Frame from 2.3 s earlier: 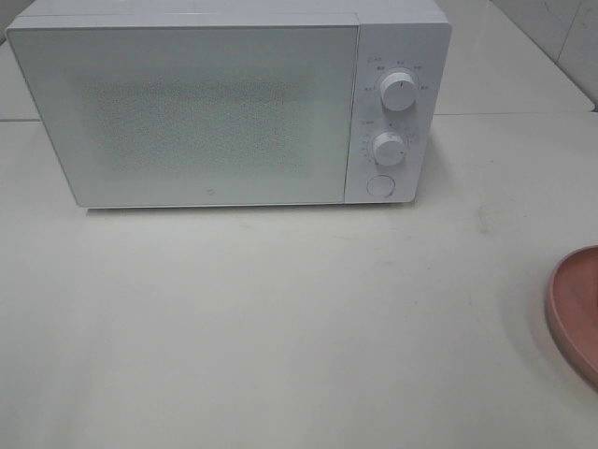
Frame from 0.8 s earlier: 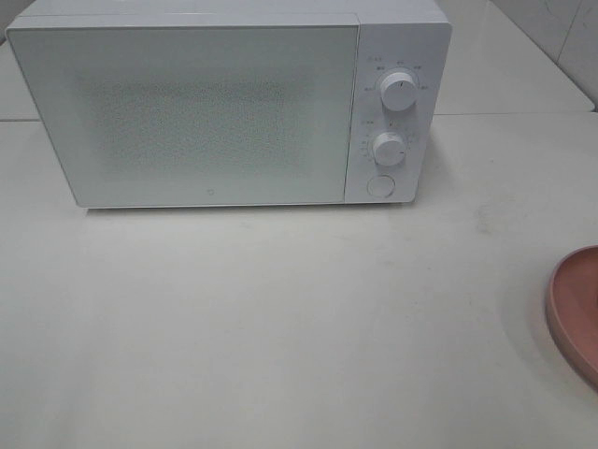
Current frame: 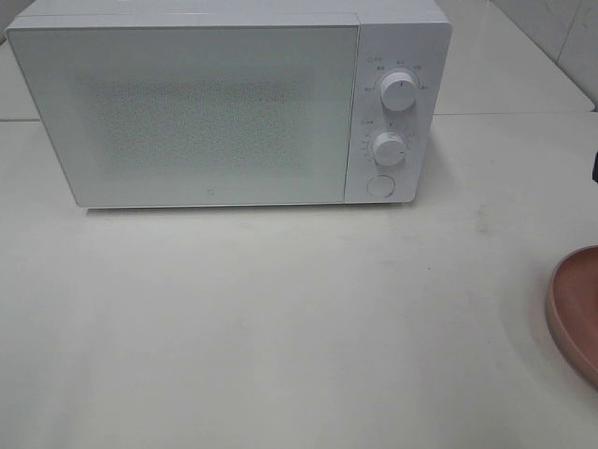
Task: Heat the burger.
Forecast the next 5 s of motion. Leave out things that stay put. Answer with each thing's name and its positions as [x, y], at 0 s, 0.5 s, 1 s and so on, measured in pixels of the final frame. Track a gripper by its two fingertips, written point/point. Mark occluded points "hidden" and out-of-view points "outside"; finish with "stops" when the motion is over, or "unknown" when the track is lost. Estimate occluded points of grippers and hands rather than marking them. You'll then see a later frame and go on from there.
black robot gripper: [594, 174]/[596, 159] [520, 162]/[523, 146] [479, 142]/[485, 127] [446, 161]/[452, 147] [412, 180]/[419, 168] [405, 175]/[414, 167] [420, 196]/[422, 188] [412, 218]/[412, 209] [399, 216]/[399, 207] [390, 202]/[390, 194] [383, 194]/[383, 186]

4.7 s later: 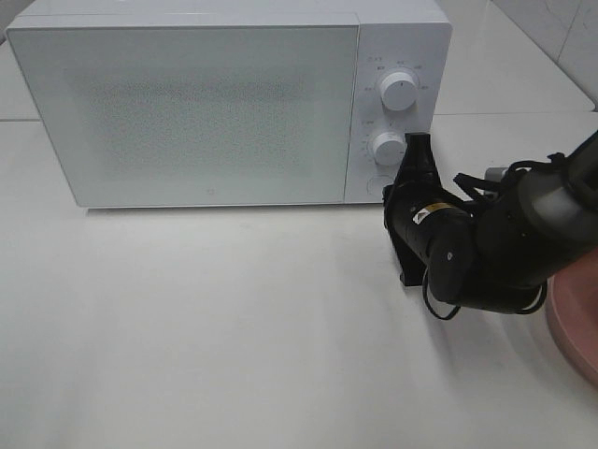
white microwave door: [198, 116] [198, 116] [193, 127] [188, 141] [177, 156] [143, 181] [117, 201] stops
black robot gripper: [387, 197]/[387, 189] [381, 191]/[381, 183] [378, 189]/[378, 182] [376, 189]/[376, 181] [375, 188]/[375, 180] [376, 187]/[376, 180] [377, 186]/[377, 179] [381, 211]/[383, 200] [380, 228]/[377, 222] [433, 274]/[437, 266] [498, 306]/[506, 298]

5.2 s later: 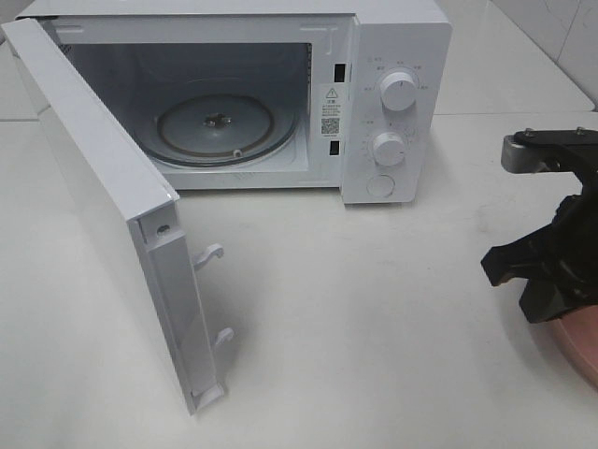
pink plate: [581, 314] [581, 314] [581, 314] [581, 314] [581, 314] [583, 315] [591, 317] [596, 314] hidden [594, 283] [591, 280]
black robot gripper: [528, 315]/[536, 308] [529, 321]/[577, 303] [524, 335]/[596, 309] [518, 350]/[596, 324] [522, 356]/[591, 338] [547, 350]/[576, 339] [569, 350]/[583, 338] [579, 346]/[592, 334] [591, 327]/[596, 316] [596, 316]/[596, 303] [596, 303]/[596, 287]

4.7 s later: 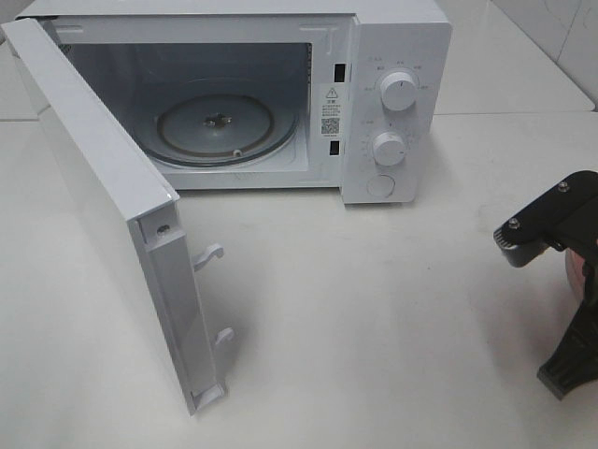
pink plate: [594, 283] [589, 279] [567, 281] [532, 262] [479, 256] [438, 259] [412, 253] [357, 233] [303, 214] [270, 193] [255, 181]
burger: hidden [595, 229] [562, 231] [506, 215] [447, 215] [396, 220] [370, 220] [321, 204] [272, 187] [242, 170] [232, 159]
black robot gripper: [596, 315]/[596, 301] [596, 295]/[596, 278] [595, 274]/[595, 255] [580, 240]/[582, 221] [534, 236]/[534, 216] [483, 239]/[482, 219] [462, 226]/[462, 207] [408, 202]/[407, 183] [354, 177]/[352, 159] [318, 152]/[316, 136] [302, 138]/[300, 123]

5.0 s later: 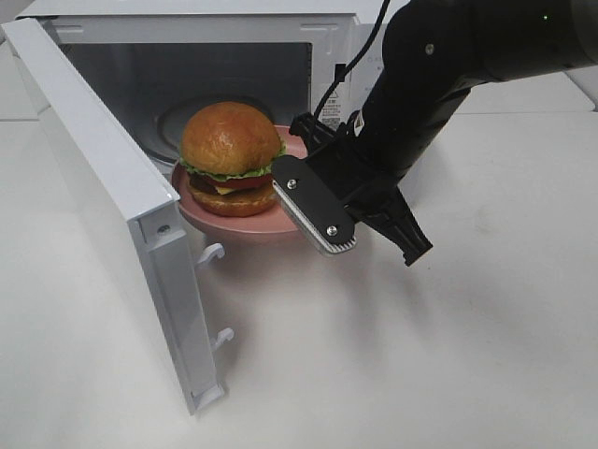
pink plate: [255, 181] [236, 166] [220, 151] [218, 134] [214, 126] [212, 125] stops
burger: [232, 159] [213, 141] [197, 124] [195, 106] [190, 100] stops
black robot gripper: [302, 138]/[300, 123] [279, 122]/[278, 107] [261, 107]/[259, 93] [255, 95]/[253, 81] [244, 90]/[242, 76] [236, 90]/[234, 76] [234, 93]/[233, 73] [238, 119]/[234, 61] [260, 159]/[256, 71] [282, 199]/[282, 75] [312, 225]/[325, 82]

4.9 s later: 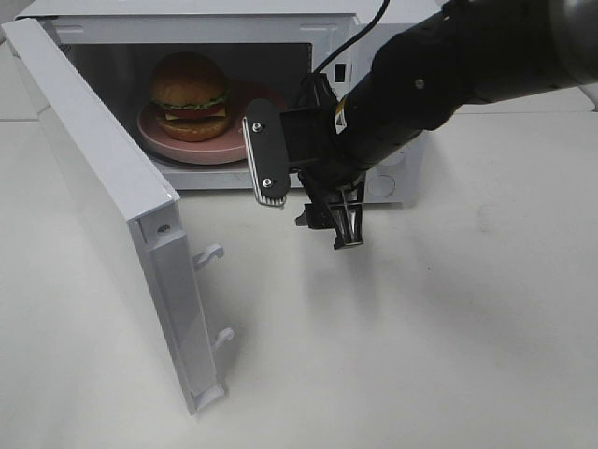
black robot gripper: [306, 220]/[311, 79] [340, 248]/[383, 96] [382, 273]/[416, 193] [483, 313]/[508, 280] outside outside outside outside outside outside outside

